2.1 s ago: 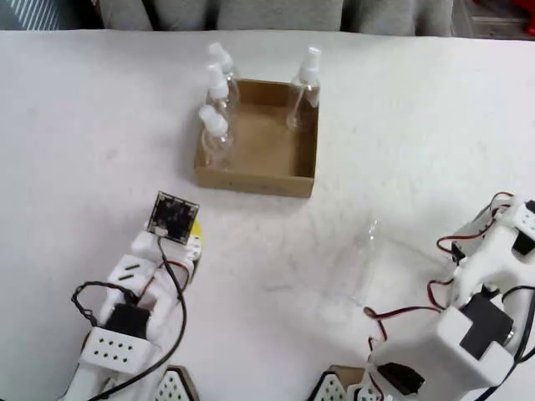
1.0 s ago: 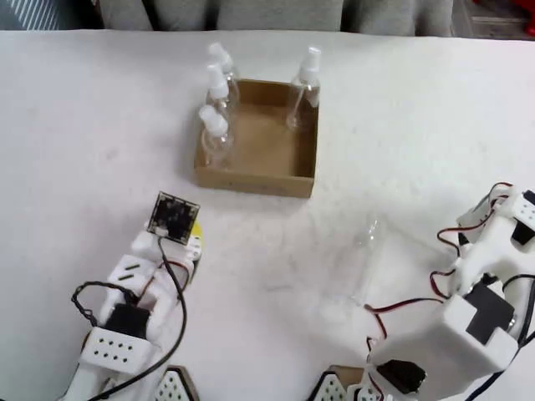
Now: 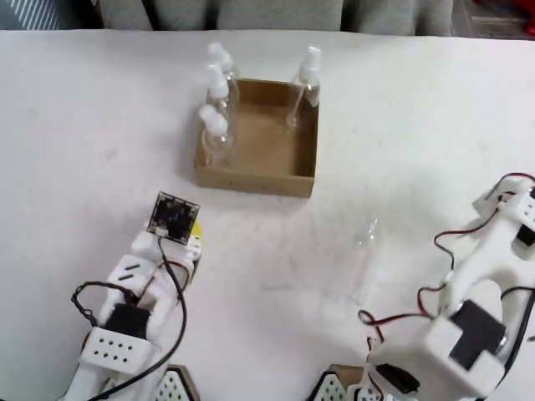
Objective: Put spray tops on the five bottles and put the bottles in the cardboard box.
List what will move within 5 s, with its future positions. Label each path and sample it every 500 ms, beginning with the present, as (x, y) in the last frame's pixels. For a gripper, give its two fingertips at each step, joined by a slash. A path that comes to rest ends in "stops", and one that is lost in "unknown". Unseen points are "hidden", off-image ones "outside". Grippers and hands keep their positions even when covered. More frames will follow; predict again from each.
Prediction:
white spray top with tube: (454, 258) hidden hidden hidden (292, 250) (292, 250) (292, 250) (292, 250) (292, 250) (291, 249) (289, 246)
left gripper: (189, 226)/(196, 227) (189, 226)/(196, 227) (189, 226)/(196, 227) (188, 227)/(195, 229) (187, 229)/(194, 231) (226, 232)/(234, 237) (273, 236)/(283, 245) (279, 238)/(293, 249) (285, 239)/(302, 254) (288, 241)/(308, 257) (285, 242)/(300, 256)
right gripper: (475, 249)/(485, 260) (414, 219)/(428, 223) (327, 232)/(342, 230) (336, 234)/(354, 233) (370, 230)/(392, 234) (396, 234)/(417, 240) (420, 240)/(438, 248) (415, 239)/(434, 248) (411, 239)/(430, 247) stops

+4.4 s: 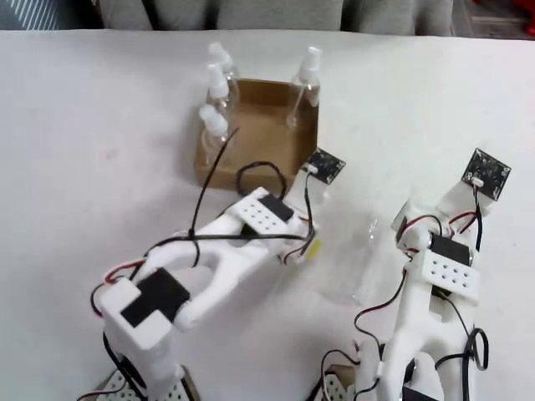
white spray top with tube: (292, 250) (289, 247) (287, 244) (282, 241) (273, 238) (264, 235) stops
clear plastic bottle: (353, 264) (353, 264) (353, 264) (353, 264) (353, 264) (353, 264) (353, 264) (351, 264) (356, 262) (481, 263) hidden
left gripper: (289, 241)/(310, 257) (285, 242)/(301, 256) (282, 243)/(293, 255) (276, 242)/(285, 254) (269, 240)/(279, 252) (262, 238)/(273, 250) (262, 238)/(273, 250) (263, 238)/(276, 249) stops
right gripper: (407, 239)/(427, 246) (407, 239)/(427, 246) (407, 239)/(427, 246) (401, 241)/(423, 248) (386, 247)/(413, 253) (370, 252)/(403, 258) (347, 252)/(393, 257) (340, 253)/(385, 261) (339, 252)/(376, 259) (463, 259)/(497, 273) outside

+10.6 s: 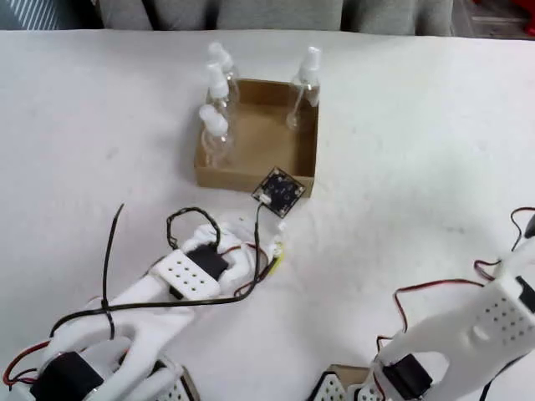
white spray top with tube: (262, 239) (262, 239) (258, 235) (255, 232) (253, 231) (262, 171) (254, 89) (237, 67) (255, 95) (258, 102) (262, 111)
clear plastic bottle: hidden hidden (500, 301) (446, 239) (415, 209) (392, 205) (344, 208) (296, 217) stops
left gripper: (263, 239)/(277, 249) (263, 239)/(277, 249) (261, 234)/(274, 244) (258, 230)/(271, 240) (257, 229)/(271, 239) (261, 158)/(286, 165) (235, 60)/(271, 59) (212, 38)/(249, 31) (235, 69)/(271, 68) (238, 76)/(273, 75) (243, 87)/(277, 86)
right gripper: outside outside (489, 274)/(521, 292) (435, 220)/(471, 234) (395, 197)/(434, 207) (371, 188)/(412, 197) (320, 195)/(361, 195) (272, 213)/(310, 200) (268, 217)/(306, 203) stops

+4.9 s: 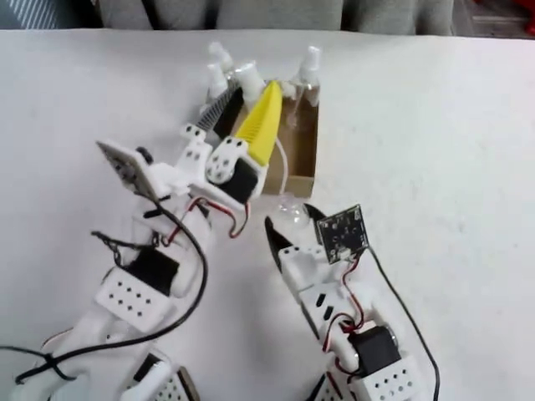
white spray top with tube: (260, 107) (270, 128) (280, 150) (290, 171) (292, 176) (294, 182) (296, 188) (301, 188) (302, 188) (315, 183) (333, 177)
clear plastic bottle: (293, 220) (296, 219) (298, 218) (300, 217) (300, 217) (300, 217) (301, 217) (304, 215) (305, 215) (318, 211) (334, 206)
left gripper: (241, 82)/(275, 80) (254, 107)/(286, 107) (267, 133)/(296, 135) (280, 159)/(307, 162) (282, 165)/(309, 170) (283, 171)/(312, 177) (287, 176)/(314, 185) (291, 176)/(338, 207) (282, 172)/(336, 203) (258, 181)/(293, 200) (231, 195)/(243, 200)
right gripper: (267, 216)/(305, 204) (270, 215)/(307, 202) (272, 214)/(310, 200) (274, 213)/(312, 199) (275, 213)/(312, 199) (275, 213)/(313, 200) (276, 213)/(315, 201) (281, 211)/(319, 199) (282, 211)/(319, 198) (294, 202)/(332, 192) (309, 191)/(349, 185)

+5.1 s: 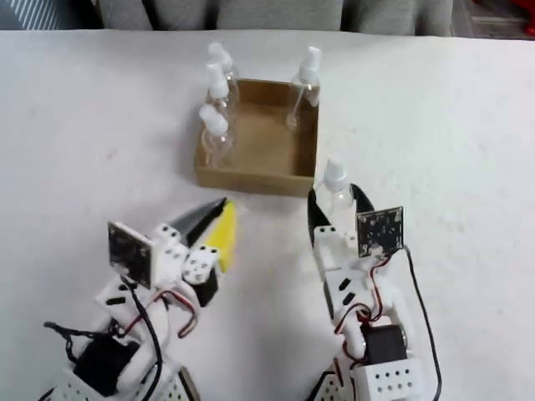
white spray top with tube: (336, 176) (351, 150) (330, 114) (321, 109) (312, 107) (308, 110) (309, 111) (312, 112) (314, 114) stops
clear plastic bottle: (337, 205) (342, 165) (318, 139) (312, 136) (306, 134) (303, 136) (304, 137) stops
left gripper: (226, 198)/(233, 200) (202, 221)/(207, 223) (201, 226)/(206, 227) (203, 244)/(209, 246) (205, 258)/(211, 261) stops
right gripper: (312, 189)/(352, 184) (319, 152)/(368, 148) (298, 120)/(343, 118) (292, 118)/(332, 116) (287, 117)/(323, 115) (284, 122)/(319, 120) (285, 124)/(320, 122) (287, 125)/(323, 123) (288, 126)/(326, 124) (288, 128)/(330, 123) (288, 129)/(334, 123)

